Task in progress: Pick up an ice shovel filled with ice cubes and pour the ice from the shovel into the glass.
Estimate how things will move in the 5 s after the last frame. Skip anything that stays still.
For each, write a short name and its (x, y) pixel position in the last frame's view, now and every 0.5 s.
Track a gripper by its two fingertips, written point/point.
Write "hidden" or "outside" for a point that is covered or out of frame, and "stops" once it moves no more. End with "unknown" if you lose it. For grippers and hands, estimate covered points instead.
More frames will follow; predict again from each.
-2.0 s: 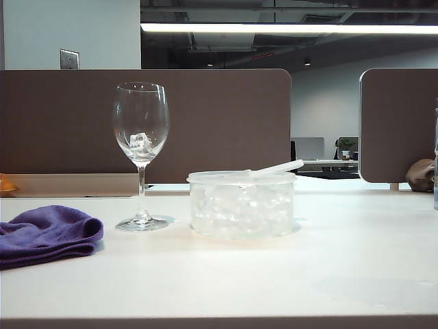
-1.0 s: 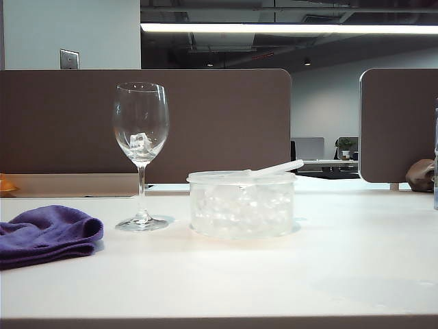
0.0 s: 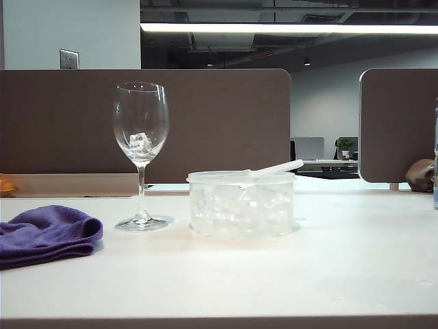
robot's right gripper: outside outside outside outside outside outside outside outside outside (356, 17)/(359, 23) (333, 86)/(334, 90)

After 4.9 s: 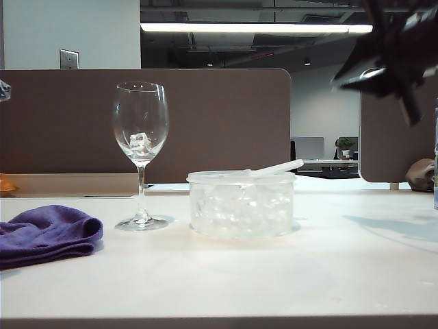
robot's right gripper: (335, 80)/(337, 84) (356, 113)/(357, 118) (362, 136)/(363, 141) (337, 136)/(338, 150) (327, 136)/(329, 157) (314, 141)/(316, 161) (297, 153)/(301, 178) (293, 150)/(298, 174) (288, 150)/(293, 173) (285, 162)/(289, 178) (288, 163)/(291, 176)

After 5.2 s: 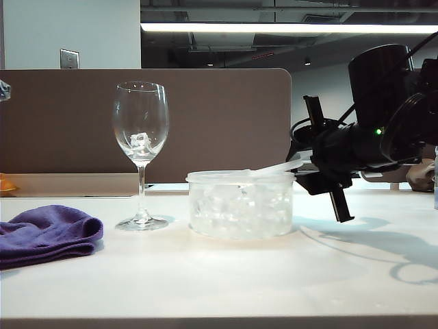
translucent white plastic ice shovel: (241, 184) (241, 184) (243, 180) (251, 160) (257, 145) (257, 120) (251, 81) (231, 68) (219, 64) (203, 48) (196, 54)
scoopful of clear ice cubes: (222, 193) (222, 192) (223, 188) (229, 166) (233, 150) (234, 126) (229, 88) (209, 75) (196, 71) (180, 54) (173, 62)
robot's right gripper: (288, 164)/(291, 175) (289, 165)/(291, 173) (291, 166)/(292, 170) (296, 156)/(296, 159) (306, 135)/(306, 137) (308, 123)/(308, 126) (297, 73)/(297, 76) (279, 61)/(279, 63) (267, 59)/(267, 61) (253, 42)/(253, 45) (244, 48)/(244, 50)

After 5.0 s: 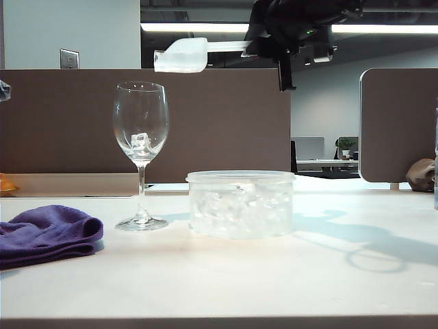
translucent white plastic ice shovel: (196, 53) (183, 66) (189, 64) (187, 64) (187, 64) (228, 65) (260, 96) (271, 157) (264, 169) stops
scoopful of clear ice cubes: (174, 61) (160, 75) (165, 75) (149, 106) (140, 131) (139, 134) stops
robot's right gripper: (245, 48)/(245, 50) (233, 58)/(233, 60) (232, 44)/(233, 46) (228, 43)/(229, 46) (228, 43)/(229, 45) (257, 16)/(257, 18) (292, 74)/(293, 76) (296, 134)/(297, 135) (291, 130)/(301, 149) (323, 112)/(340, 138) (430, 11)/(431, 12)

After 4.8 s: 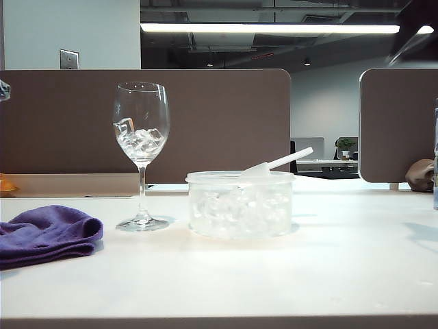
robot's right gripper: (385, 64)/(387, 66) outside outside outside outside outside outside stops

